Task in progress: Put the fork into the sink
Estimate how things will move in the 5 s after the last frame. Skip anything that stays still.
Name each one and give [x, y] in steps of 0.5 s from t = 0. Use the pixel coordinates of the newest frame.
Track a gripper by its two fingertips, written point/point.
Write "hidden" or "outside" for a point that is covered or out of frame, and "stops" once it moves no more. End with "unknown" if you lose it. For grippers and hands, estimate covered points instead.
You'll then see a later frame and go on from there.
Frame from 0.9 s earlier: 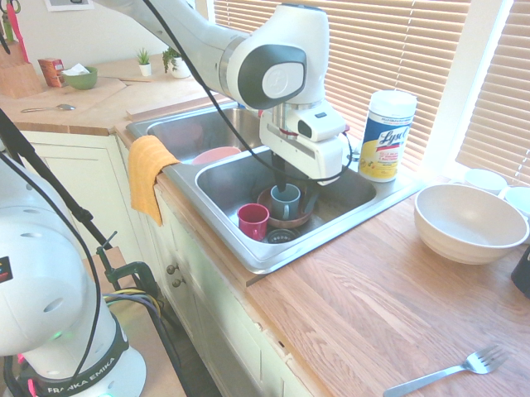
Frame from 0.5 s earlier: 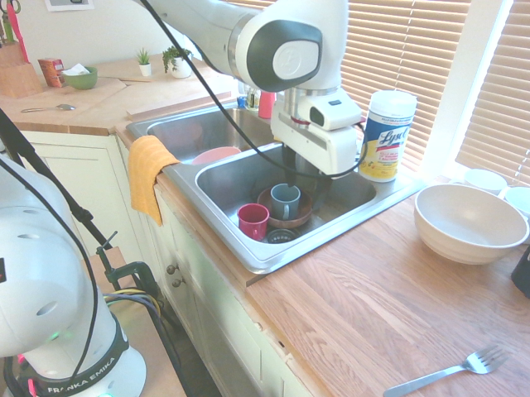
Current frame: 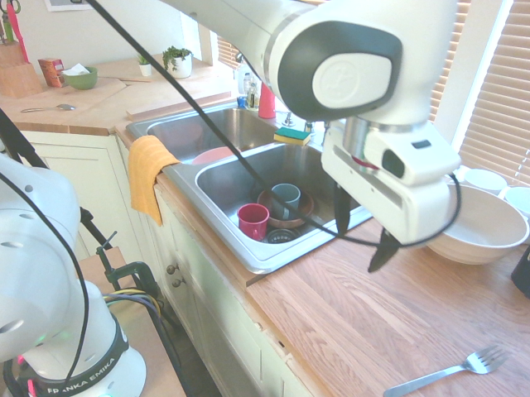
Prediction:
silver metal fork: [453, 370] [453, 370] [453, 370] [453, 370] [450, 367] [448, 335] [447, 302] [421, 261] [346, 202] [295, 185] [290, 223]
gripper: [375, 266]/[345, 232] [410, 345]/[376, 299] [439, 377]/[402, 325] [453, 378]/[416, 327] [450, 370]/[426, 336] [441, 357]/[433, 346] [445, 344]/[445, 344] [412, 212]/[412, 212] [333, 152]/[333, 152] [297, 186]/[297, 186] [292, 221]/[292, 221]

